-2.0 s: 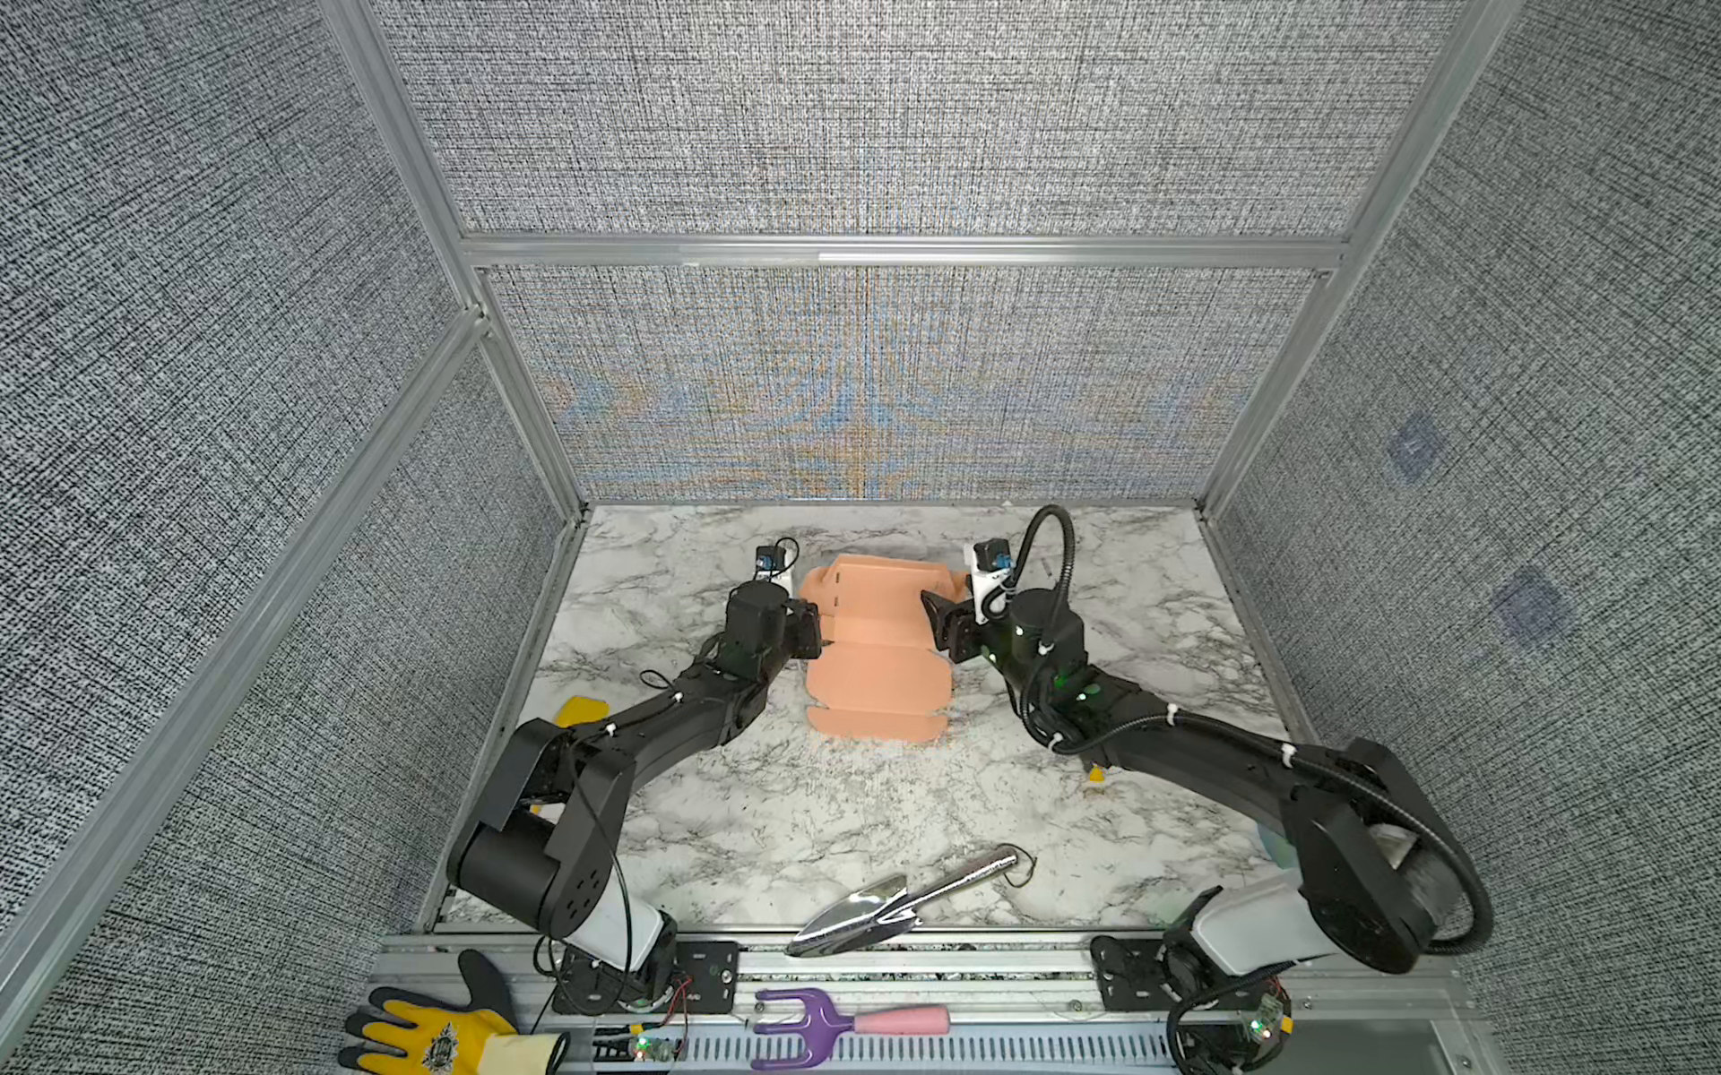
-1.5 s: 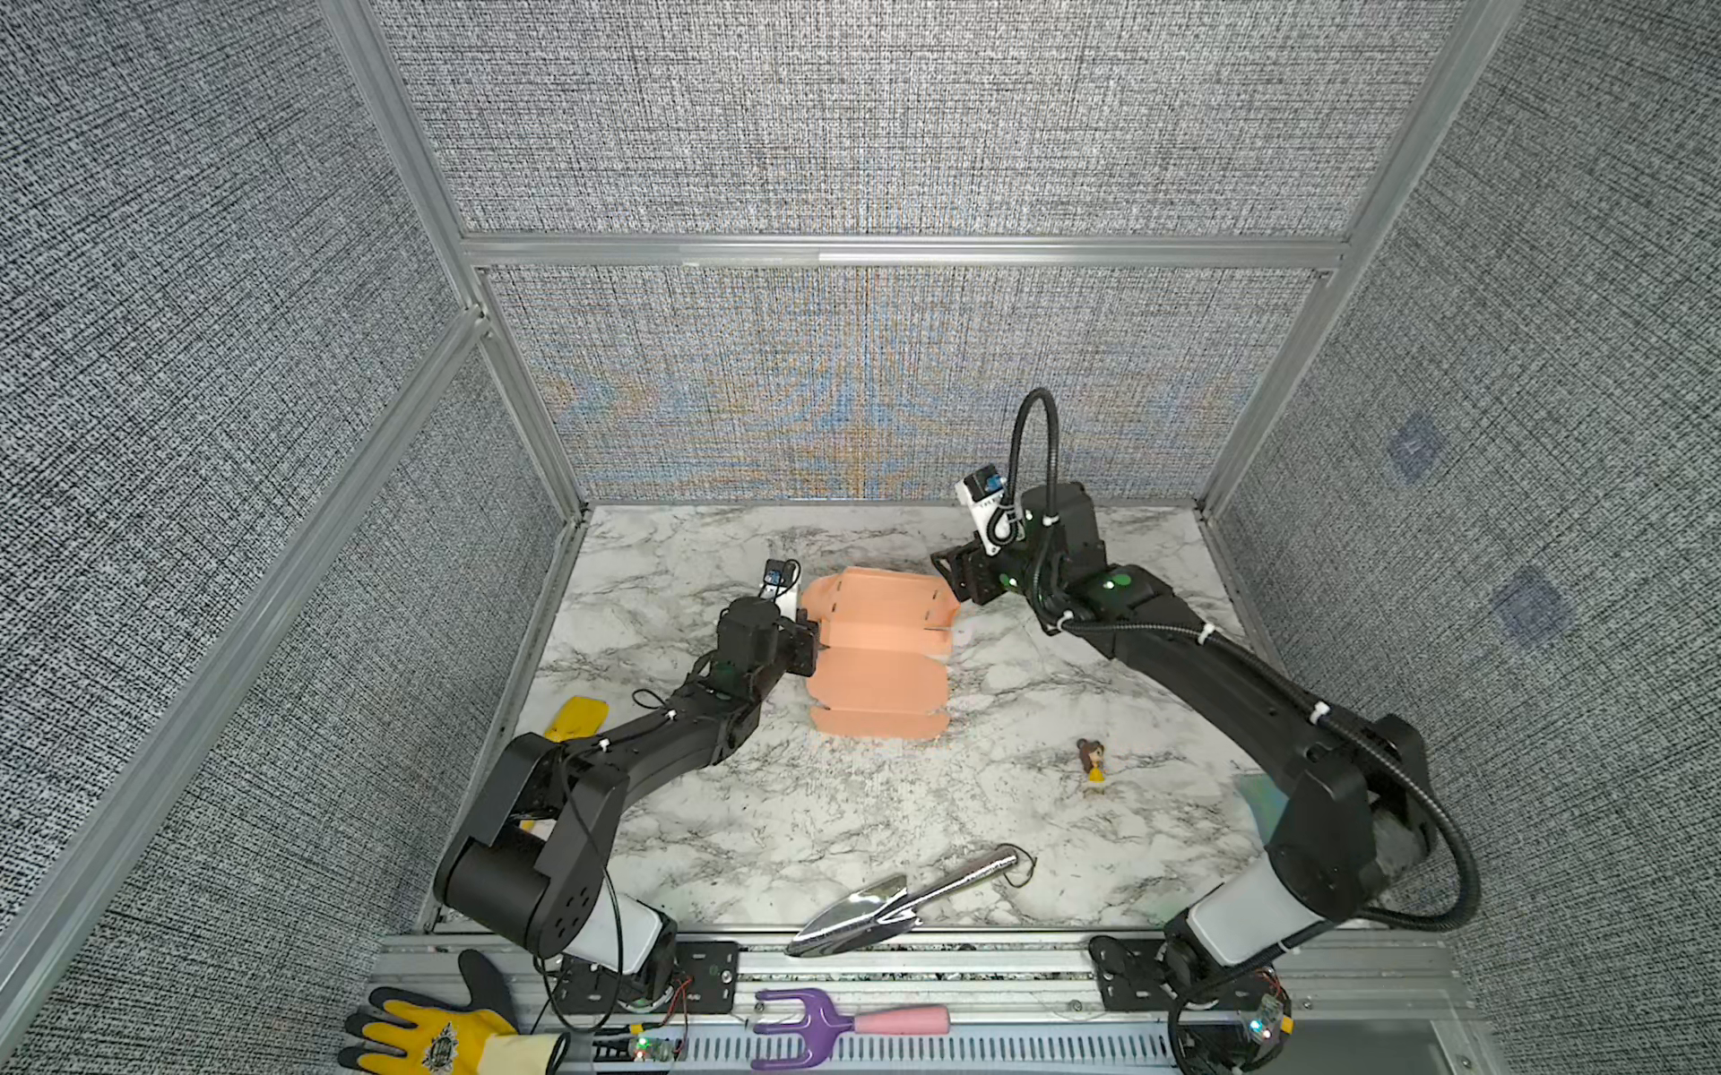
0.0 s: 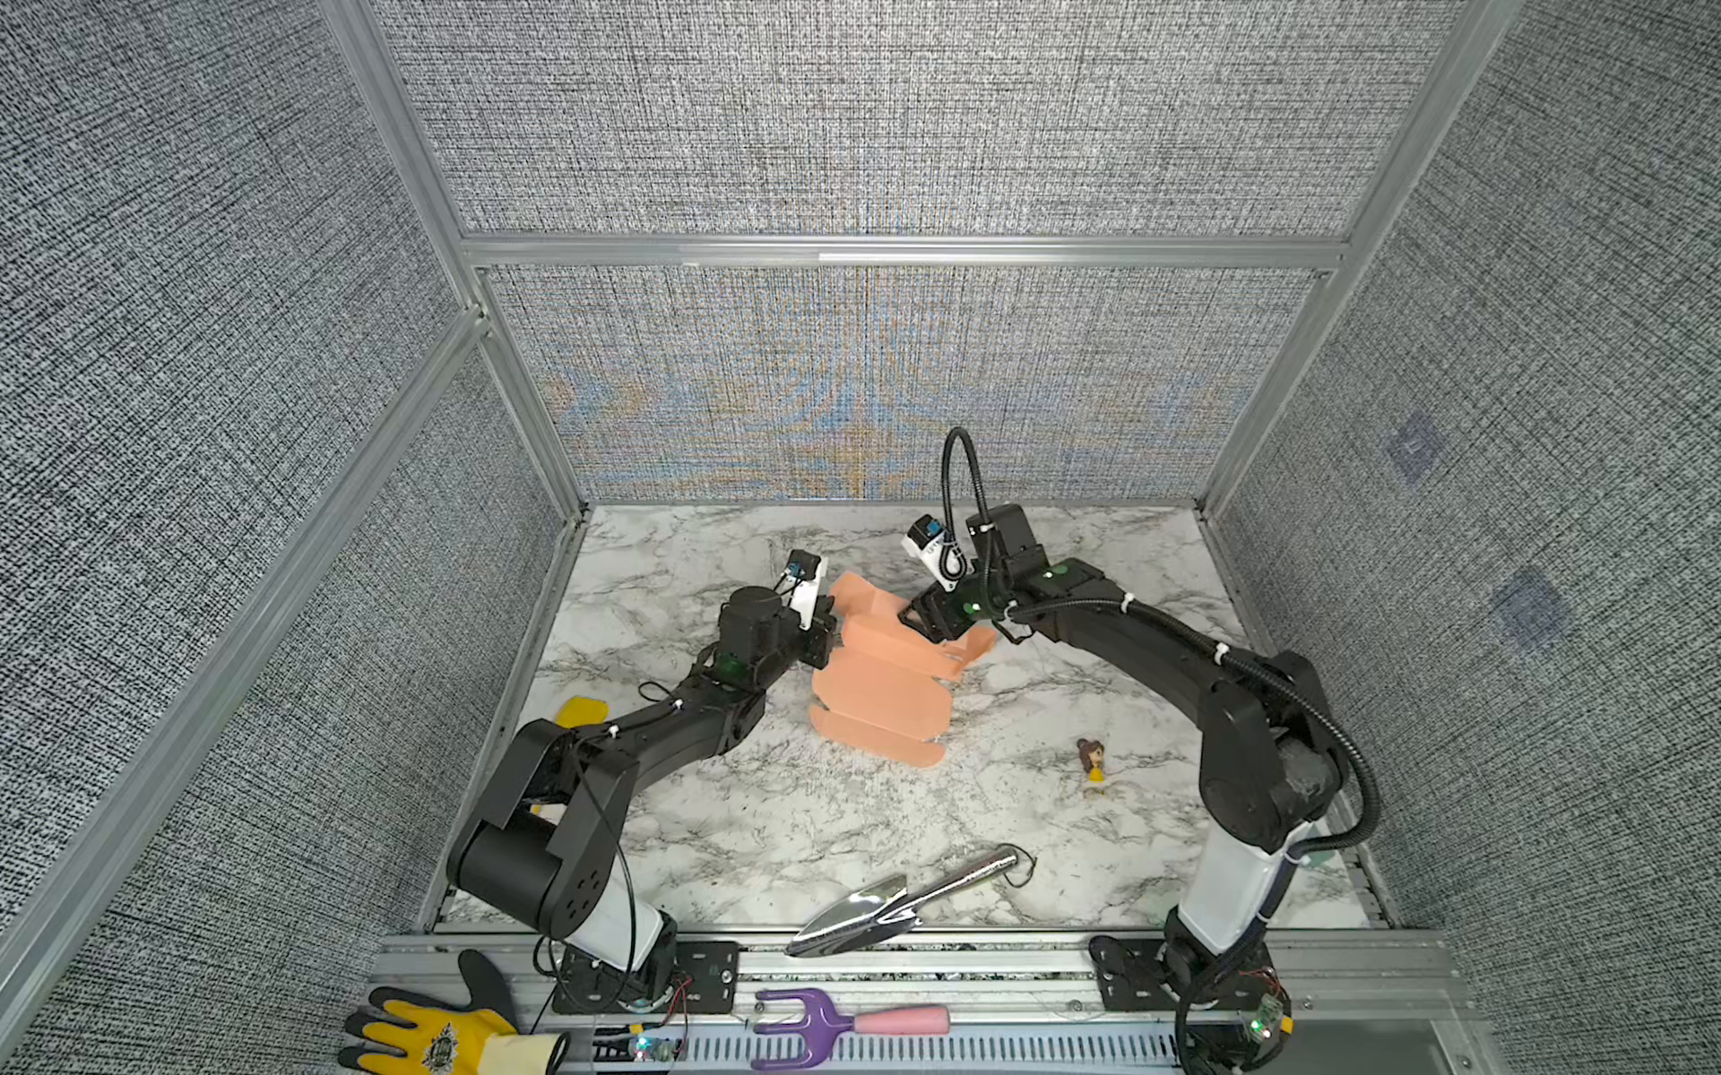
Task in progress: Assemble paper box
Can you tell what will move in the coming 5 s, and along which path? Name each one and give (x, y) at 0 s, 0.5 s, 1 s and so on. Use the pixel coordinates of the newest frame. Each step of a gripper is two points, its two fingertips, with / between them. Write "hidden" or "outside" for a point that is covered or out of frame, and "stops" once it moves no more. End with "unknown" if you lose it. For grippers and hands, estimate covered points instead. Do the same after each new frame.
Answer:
robot's left gripper: (831, 600)/(832, 600) (838, 597)/(839, 597) (842, 593)/(842, 593) (840, 593)/(841, 593) (848, 591)/(849, 591) (853, 602)/(853, 602) (852, 611)/(853, 611) (854, 606)/(854, 606) (855, 603)/(855, 603) (855, 606)/(860, 607) (849, 613)/(870, 619)
robot's right gripper: (901, 617)/(929, 593) (894, 628)/(920, 595) (907, 621)/(938, 588) (921, 602)/(938, 586) (935, 587)/(936, 586) (930, 589)/(931, 588) (915, 597)/(928, 581) (908, 609)/(930, 587) (911, 624)/(924, 609) (923, 603)/(924, 602) (922, 604)/(922, 603)

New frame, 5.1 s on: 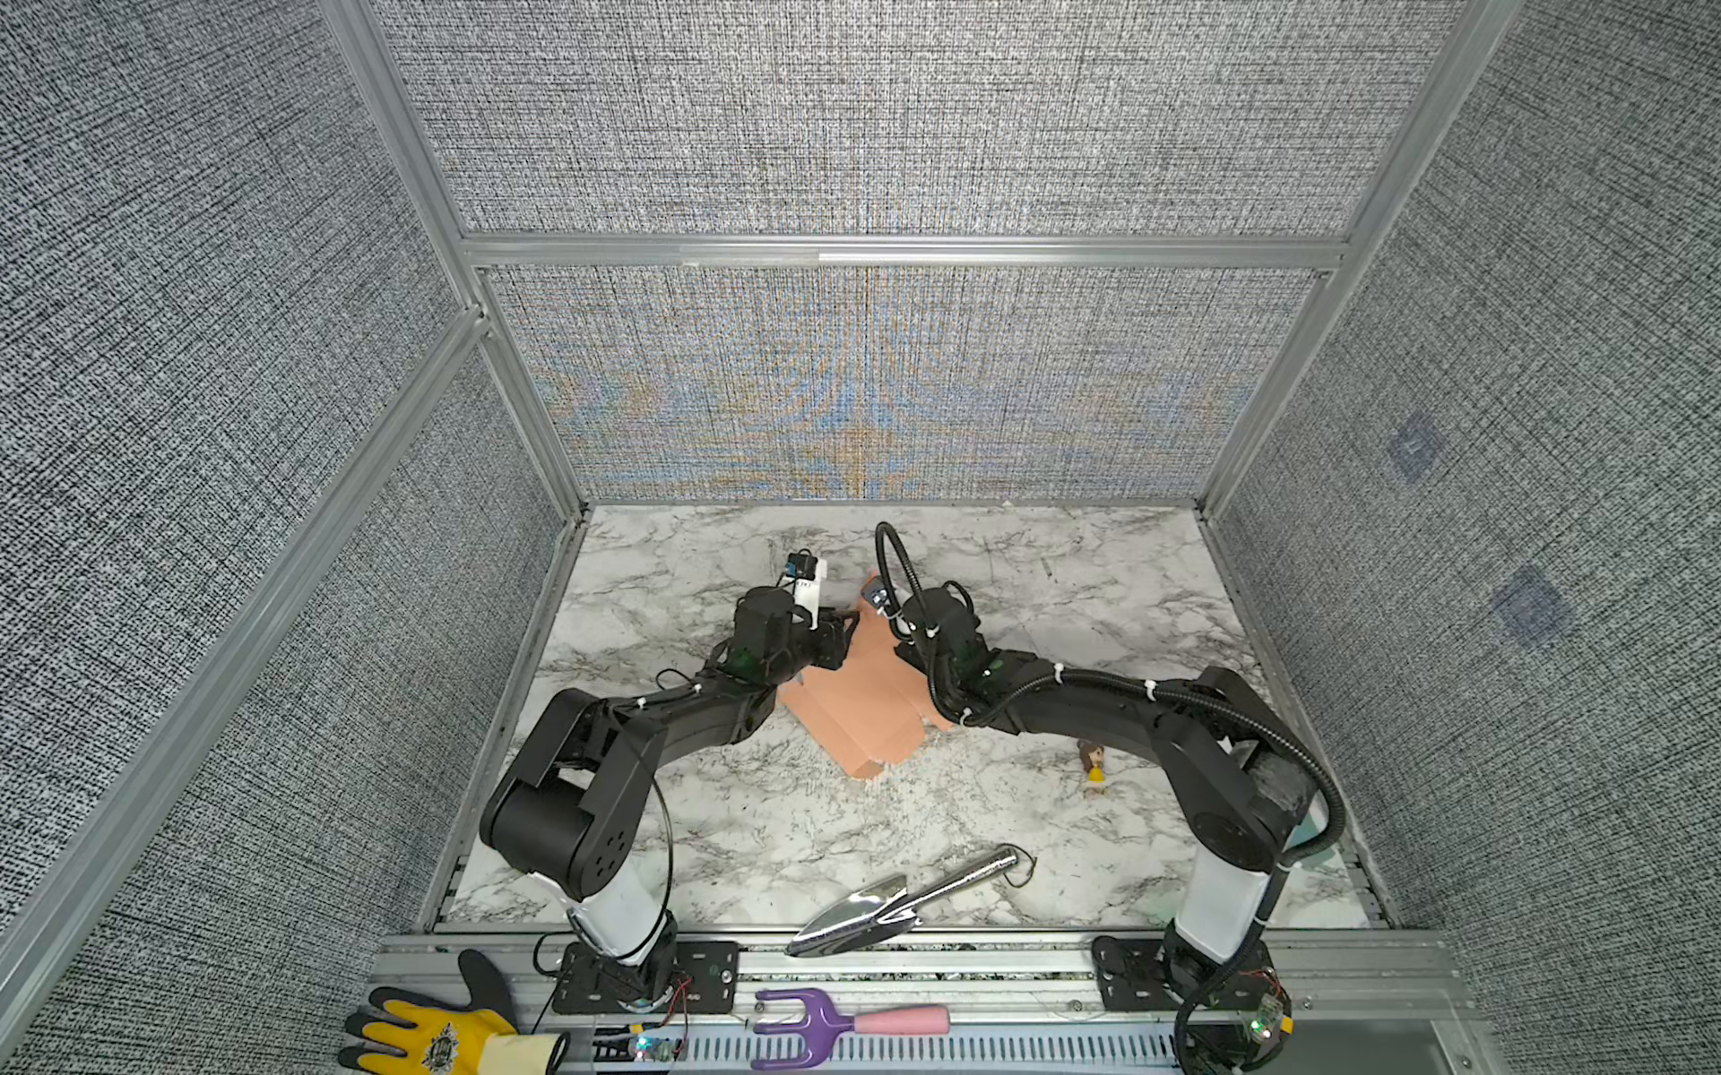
salmon pink paper box: (879, 683) (879, 685) (879, 686) (879, 691) (872, 703) (874, 704) (876, 704) (879, 713) (884, 724) stops
robot's left gripper: (834, 611)/(856, 615) (802, 569)/(824, 571) (821, 586)/(841, 590) (843, 604)/(862, 610) (849, 610)/(867, 618) (856, 612)/(874, 621) (862, 612)/(878, 623) (852, 619)/(868, 630) (853, 623)/(869, 637) (848, 626)/(864, 642) (845, 637)/(862, 654)
robot's right gripper: (922, 604)/(922, 603) (922, 605)/(922, 604) (921, 606)/(922, 606) (917, 608)/(918, 608) (911, 615)/(912, 615) (911, 618)/(911, 618) (913, 622)/(913, 621) (916, 628)/(916, 627) (914, 637)/(914, 636) stops

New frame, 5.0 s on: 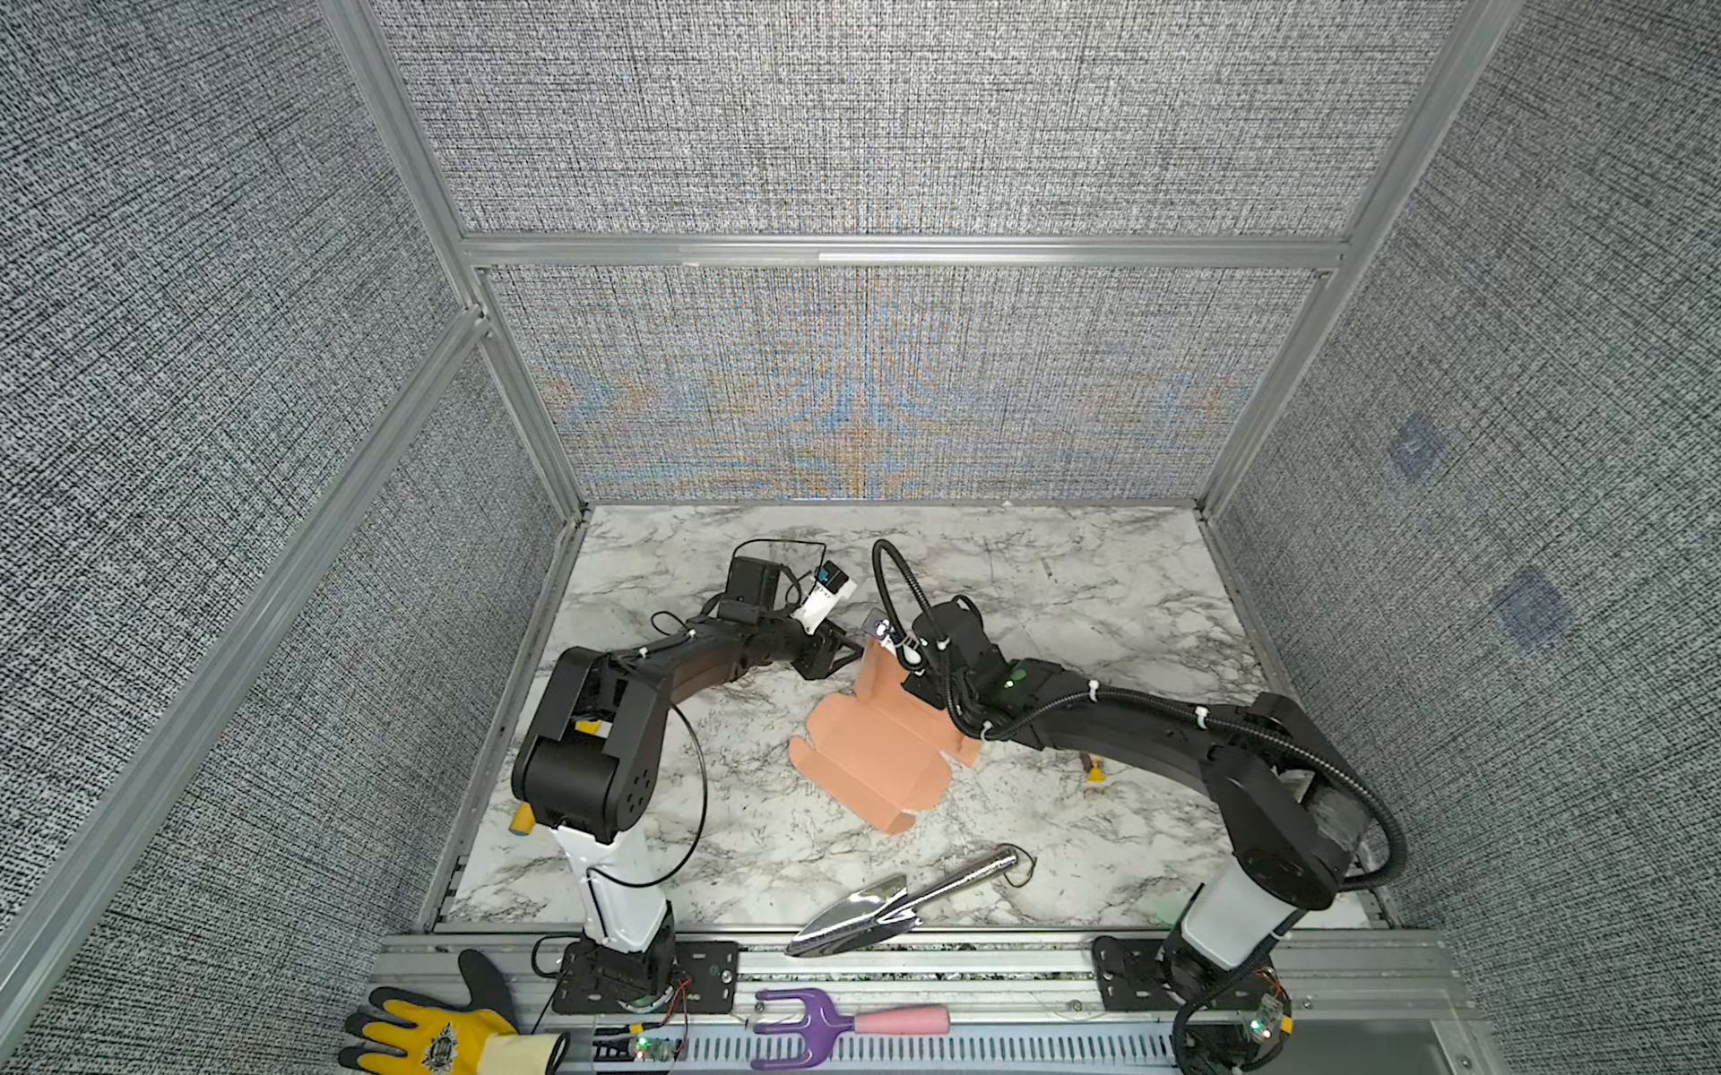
salmon pink paper box: (885, 731) (885, 728) (883, 728) (879, 731) (886, 718) (893, 704) (895, 704) (893, 704) (895, 698) (900, 690) (905, 684)
robot's left gripper: (846, 636)/(862, 652) (846, 630)/(865, 650) (850, 627)/(868, 646) (851, 627)/(868, 645) (848, 623)/(866, 640) (844, 609)/(862, 626) (832, 601)/(852, 617) (836, 606)/(855, 623) (827, 603)/(847, 620) (825, 603)/(845, 618) (836, 581)/(861, 593)
robot's right gripper: (916, 643)/(916, 642) (922, 637)/(922, 637) (922, 633)/(922, 632) (917, 642)/(917, 641) (920, 625)/(921, 624) (922, 618)/(922, 618) (911, 622)/(912, 621) (902, 623)/(903, 622) (904, 618)/(905, 615) (902, 623)/(907, 614) (962, 576)/(983, 564)

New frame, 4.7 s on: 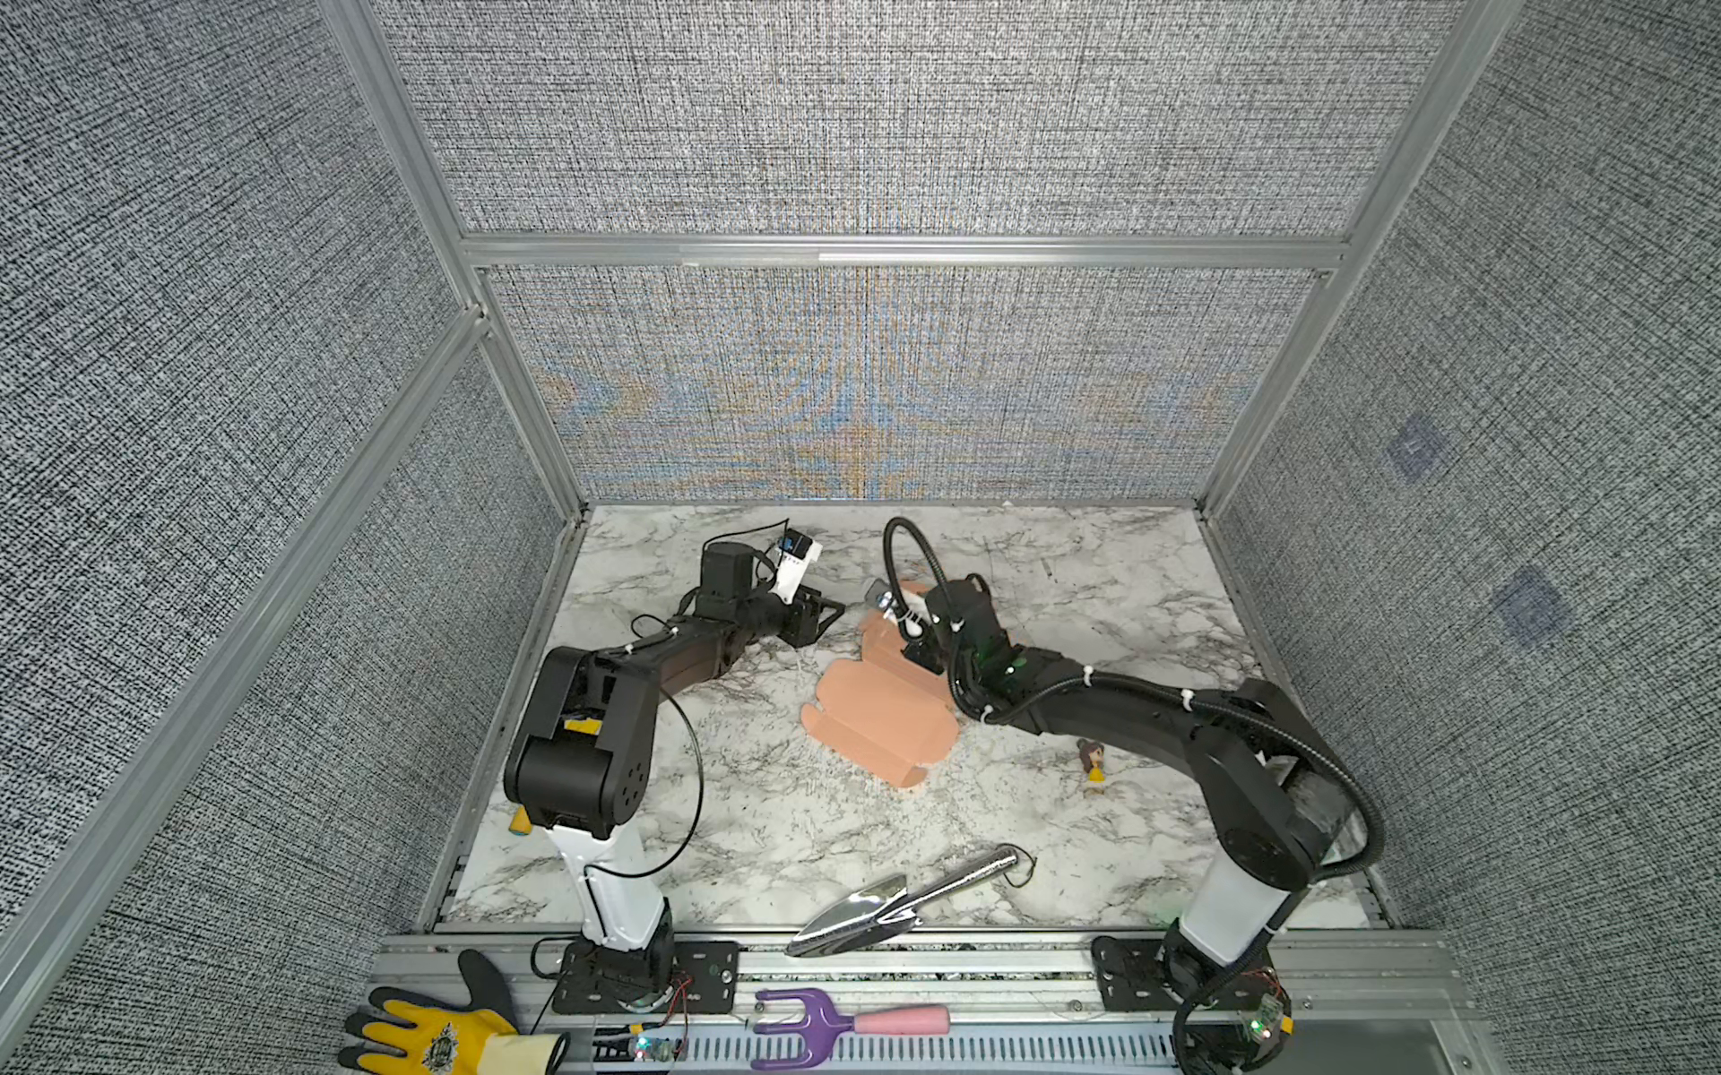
robot's left gripper: (822, 596)/(843, 609) (849, 578)/(875, 590) (860, 590)/(886, 602) (861, 593)/(887, 606) (847, 581)/(874, 591) (835, 584)/(862, 592) (826, 589)/(854, 596) (827, 590)/(854, 596) (834, 589)/(859, 596) (829, 591)/(854, 597) (787, 610)/(816, 607)
robot's right gripper: (911, 609)/(922, 594) (988, 585)/(1013, 578) (978, 606)/(1006, 602) (956, 600)/(986, 590) (950, 613)/(977, 600) (952, 624)/(973, 613) (961, 631)/(962, 630) stops

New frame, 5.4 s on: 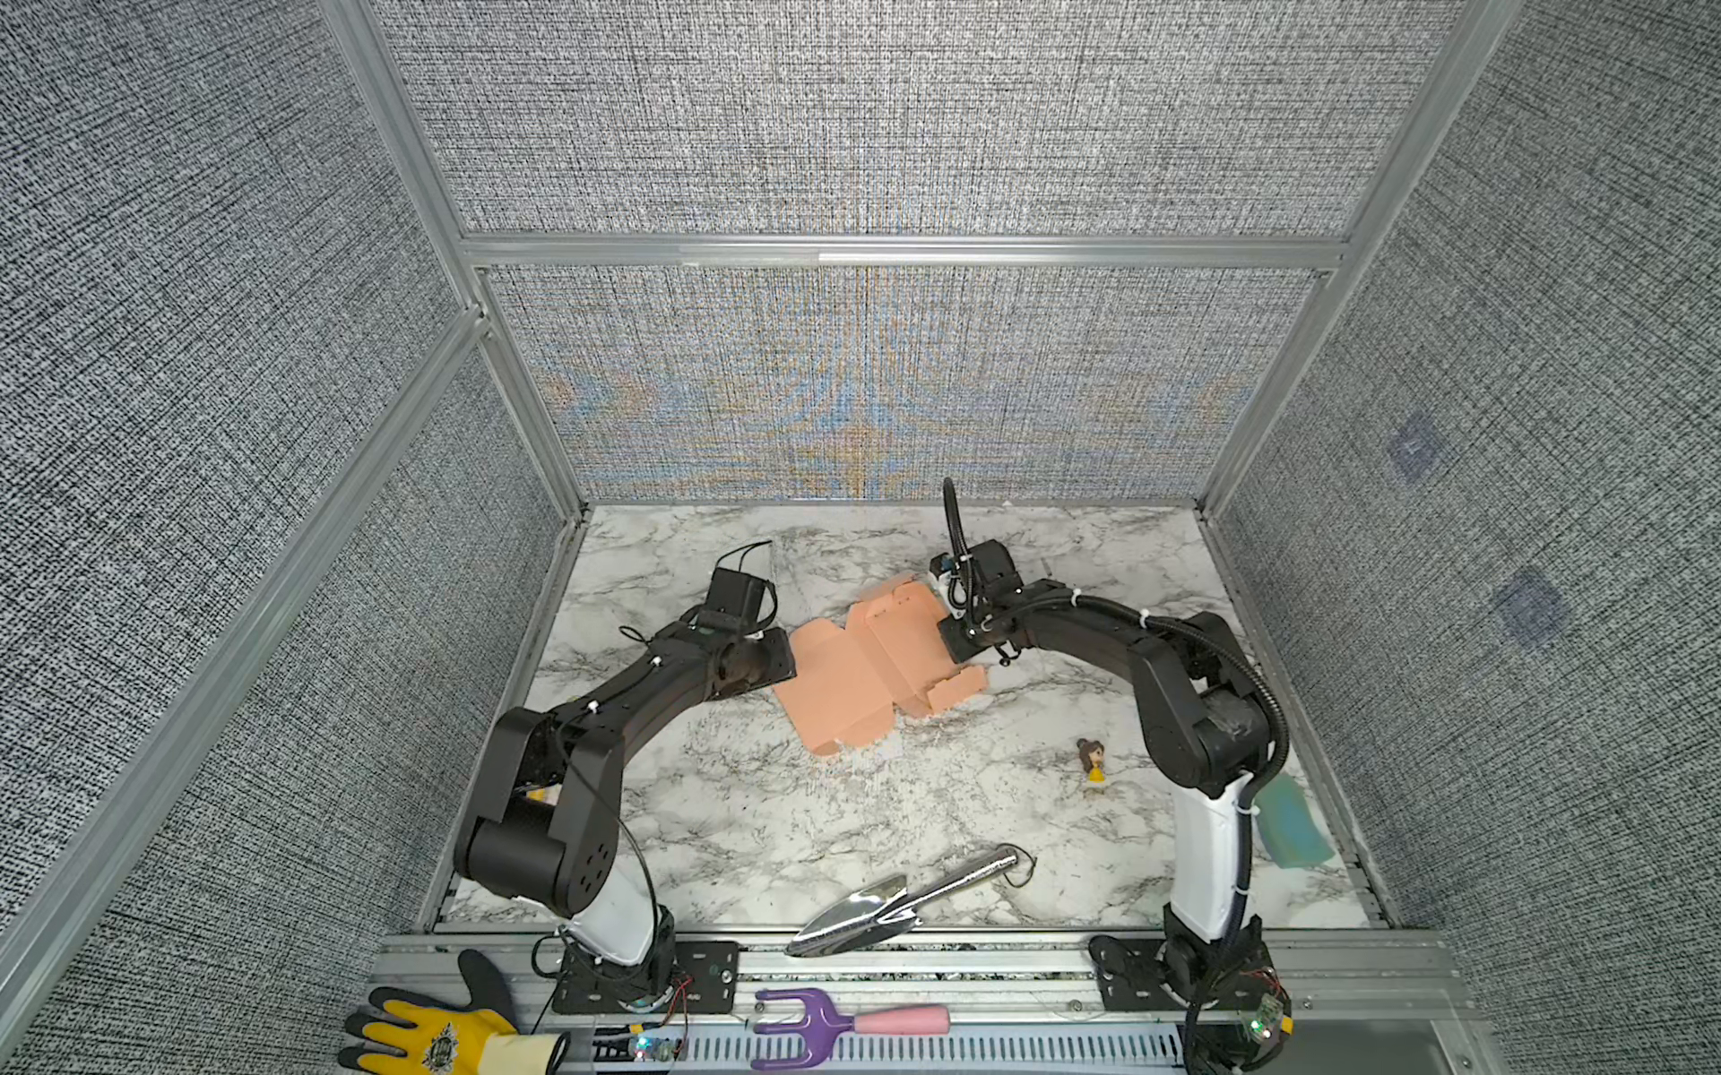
salmon pink paper box: (877, 664) (878, 661) (879, 659) (879, 656) (877, 656) (871, 661) (871, 661) (871, 661) (869, 656) (858, 634) (852, 635)
robot's left gripper: (763, 670)/(793, 661) (770, 705)/(798, 694) (776, 703)/(800, 693) (786, 691)/(798, 686) (783, 688)/(794, 680) (775, 702)/(787, 692) (775, 701)/(783, 688) (785, 703)/(791, 690) (791, 678)/(792, 675) (777, 624)/(778, 624) (761, 630)/(762, 630)

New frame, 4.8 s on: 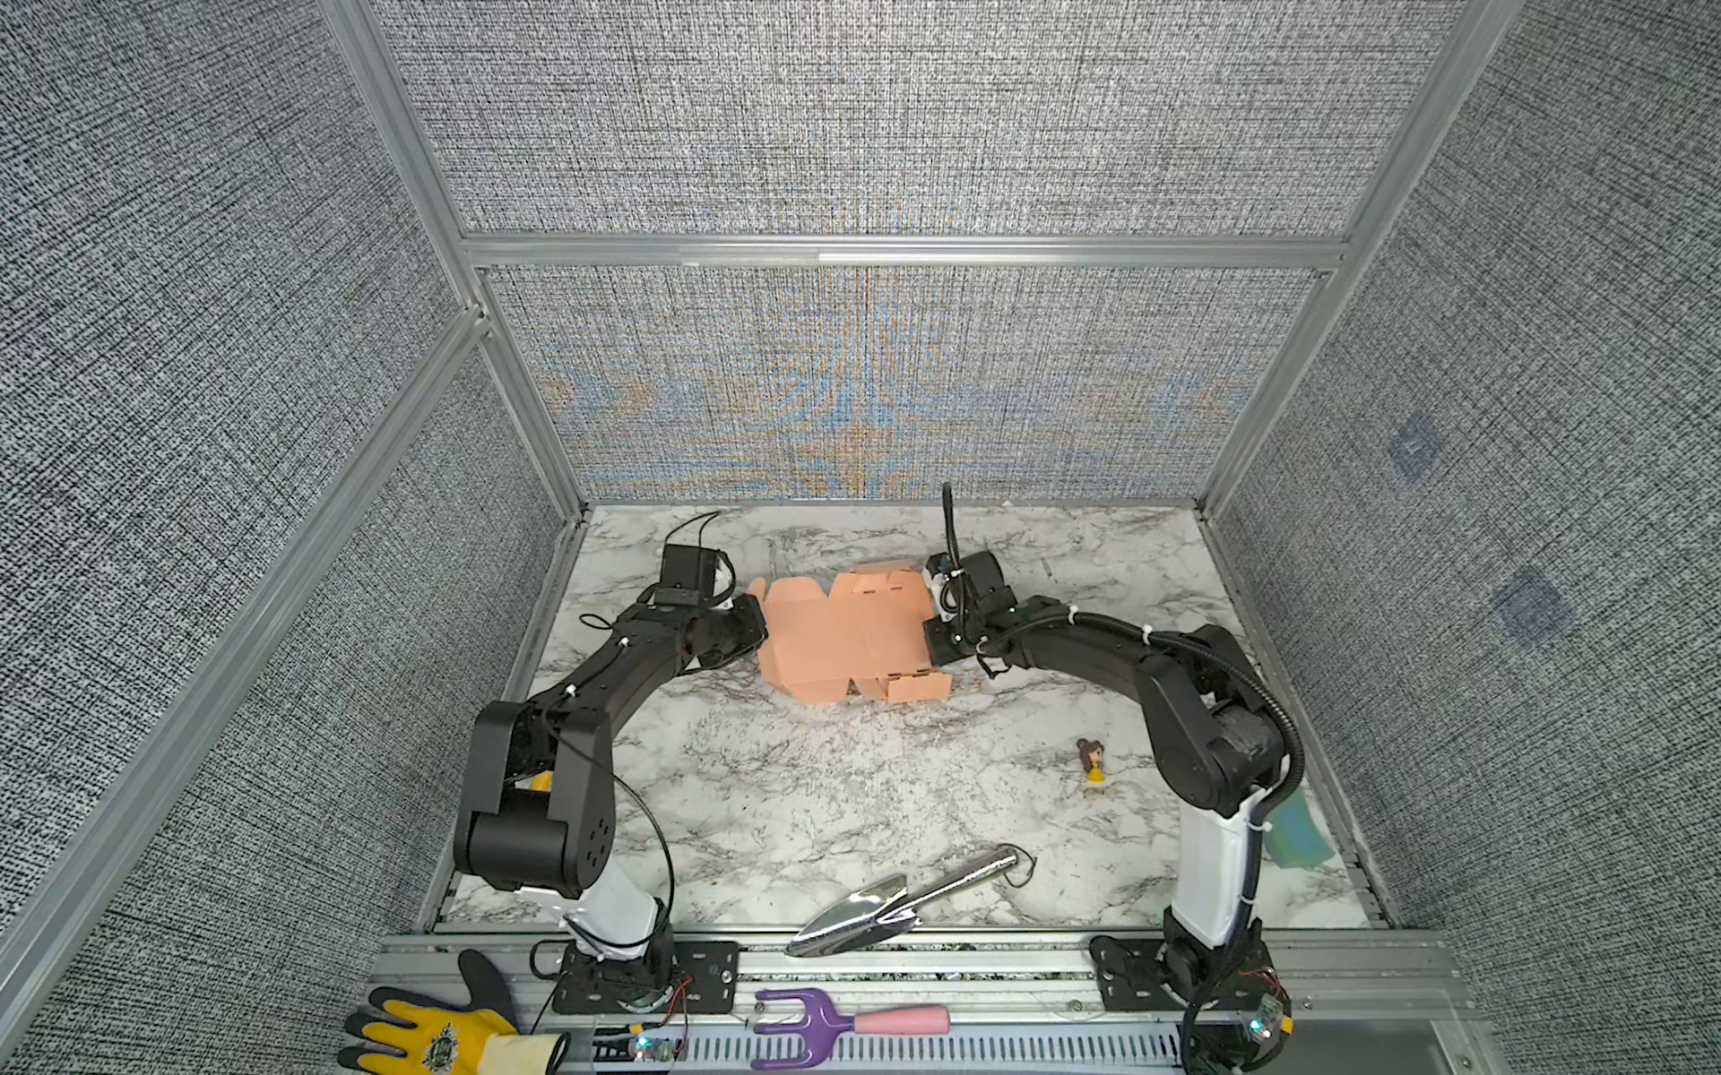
robot's left gripper: (762, 633)/(762, 632) (762, 639)/(763, 638) (762, 626)/(763, 626) (767, 627)/(768, 627) (781, 610)/(782, 610) (802, 566)/(804, 566) (805, 543)/(806, 543) (804, 576)/(806, 576) stops
robot's right gripper: (938, 636)/(938, 636) (936, 633)/(937, 633) (936, 618)/(936, 618) (935, 607)/(936, 607) (930, 597)/(931, 597) (925, 610)/(926, 610) (909, 623)/(910, 623) (908, 638)/(912, 637) (909, 641)/(932, 638) (924, 637)/(959, 630) (872, 680)/(905, 653)

